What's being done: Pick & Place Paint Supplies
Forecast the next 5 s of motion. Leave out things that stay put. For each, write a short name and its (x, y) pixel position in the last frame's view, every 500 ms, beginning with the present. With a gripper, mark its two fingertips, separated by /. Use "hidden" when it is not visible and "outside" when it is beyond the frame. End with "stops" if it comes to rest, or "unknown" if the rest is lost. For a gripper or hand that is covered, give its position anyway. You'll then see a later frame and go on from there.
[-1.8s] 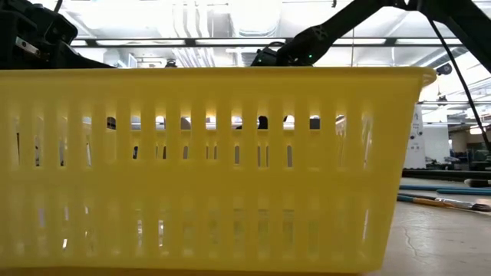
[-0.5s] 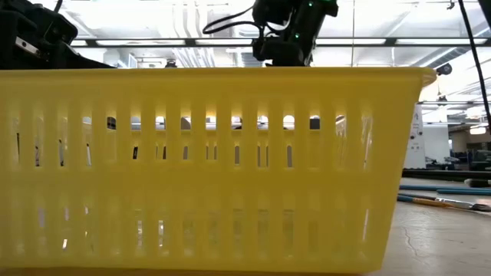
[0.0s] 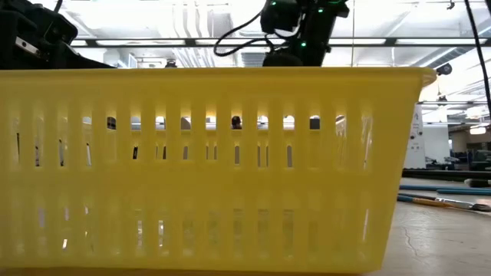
right gripper: (285, 117)/(298, 115) (325, 144)/(347, 143) (344, 167)/(375, 166) (348, 181)/(379, 180) (354, 186)/(372, 184) (354, 183)/(363, 182) (348, 179)/(353, 178) (333, 151)/(338, 150) (299, 113)/(304, 112) (270, 95)/(275, 94) (267, 107)/(272, 107)

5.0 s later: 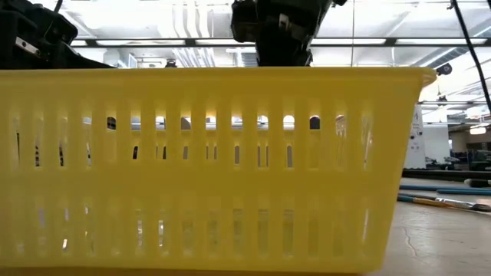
blue paintbrush with orange bristles: (397, 198) (397, 198) (397, 198) (397, 198) (397, 198) (397, 198) (397, 198) (397, 198) (393, 198) (388, 197) (385, 197)
right gripper: (267, 107)/(272, 107) (258, 132)/(264, 130) (248, 157)/(256, 154) (241, 173)/(250, 170) (239, 159)/(250, 156) (284, 106)/(293, 106) (342, 112)/(354, 112) (377, 152)/(373, 150) (382, 169)/(377, 166) (387, 186)/(381, 182) (389, 196)/(384, 192)

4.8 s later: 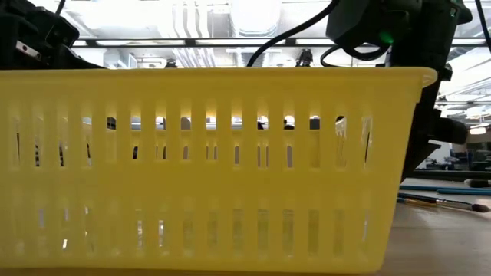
blue paintbrush with black bristles: (427, 199) (425, 196) (423, 191) (404, 152) hidden hidden hidden hidden hidden hidden hidden
right gripper: (390, 196)/(384, 192) (389, 196)/(384, 193) (391, 192)/(388, 190) (383, 154)/(380, 153) (341, 104)/(343, 103) (274, 91)/(277, 90) (238, 121)/(241, 120) (228, 163)/(232, 161) (222, 160)/(230, 157) (215, 133)/(224, 132) (206, 127)/(215, 126)

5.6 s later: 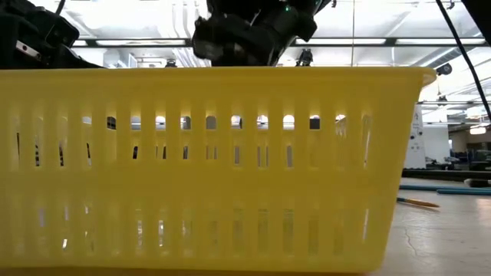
blue paintbrush with orange bristles: (385, 197) (385, 197) (385, 197) (385, 197) (385, 197) (385, 197) (385, 197) (385, 197) (385, 197) (397, 196) (407, 193)
right gripper: (215, 132)/(224, 130) (192, 156)/(203, 153) (204, 136)/(215, 135) (256, 86)/(265, 87) (328, 92)/(328, 93) (374, 121)/(365, 121) (391, 155)/(379, 153) (391, 175)/(379, 172) (391, 196)/(379, 192) (387, 196)/(381, 193) (391, 194)/(388, 192)

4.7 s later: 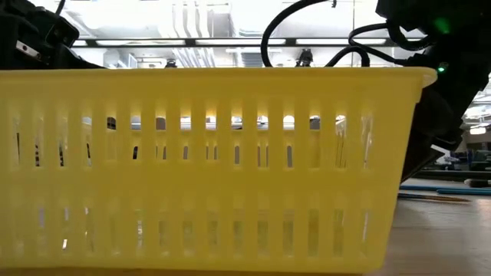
blue paintbrush with orange bristles: (402, 195) (411, 191) (397, 149) (380, 109) hidden hidden hidden hidden hidden hidden hidden
right gripper: (385, 196)/(382, 194) (395, 193)/(392, 191) (390, 152)/(387, 150) (354, 94)/(354, 93) (296, 87)/(300, 86) (266, 117)/(269, 115) (254, 146)/(257, 144) (244, 169)/(247, 167) (240, 167)/(248, 163) (255, 147)/(264, 145) (275, 123)/(282, 122)

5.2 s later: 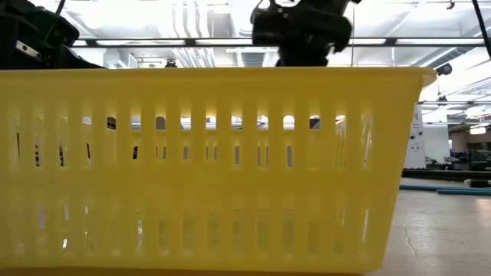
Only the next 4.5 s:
right gripper: (282, 113)/(290, 113) (353, 92)/(336, 95) (430, 151)/(407, 150) (470, 177)/(463, 171) (471, 179)/(465, 174) (474, 190)/(468, 185) (472, 189)/(468, 184) (472, 181)/(468, 176) (480, 188)/(477, 182) (489, 195)/(486, 189)

